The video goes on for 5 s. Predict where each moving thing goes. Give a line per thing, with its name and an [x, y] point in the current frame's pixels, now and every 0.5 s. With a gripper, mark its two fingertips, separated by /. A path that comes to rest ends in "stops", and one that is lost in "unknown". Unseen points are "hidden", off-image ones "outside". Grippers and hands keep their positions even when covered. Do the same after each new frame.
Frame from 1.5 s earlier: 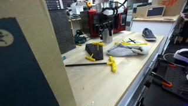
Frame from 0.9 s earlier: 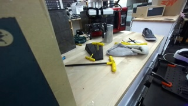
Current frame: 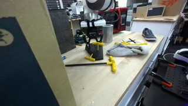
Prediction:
small yellow T-handle hex key: [90, 57] [91, 55] [91, 53] [95, 48] [102, 40] [112, 36] [122, 37] [127, 40] [129, 41] [131, 43] [131, 43]
thin yellow T-handle hex key: [98, 45] [101, 45] [103, 44] stops
gripper: [98, 48]/[90, 49] [95, 49]/[94, 49] [94, 47]/[93, 47] [94, 40]/[94, 40] [101, 33]/[101, 33] [112, 30]/[111, 30] [118, 32]/[118, 32] [127, 35]/[127, 36] [133, 36]/[131, 36] [133, 34]/[125, 35] [125, 32]/[117, 35]

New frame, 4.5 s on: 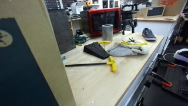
black wedge-shaped hex key stand: [96, 50] [96, 50] [96, 50] [95, 51] [95, 51] [94, 51] [92, 52] stops
gripper: [133, 33]/[124, 35] [124, 32]/[116, 35] [117, 31]/[110, 35] [109, 41]/[105, 43] [100, 46]/[99, 46] [98, 46]/[98, 46] [95, 49]/[95, 49] [92, 41]/[90, 41] [99, 33]/[92, 35] [109, 27]/[103, 30] [118, 22]/[113, 24]

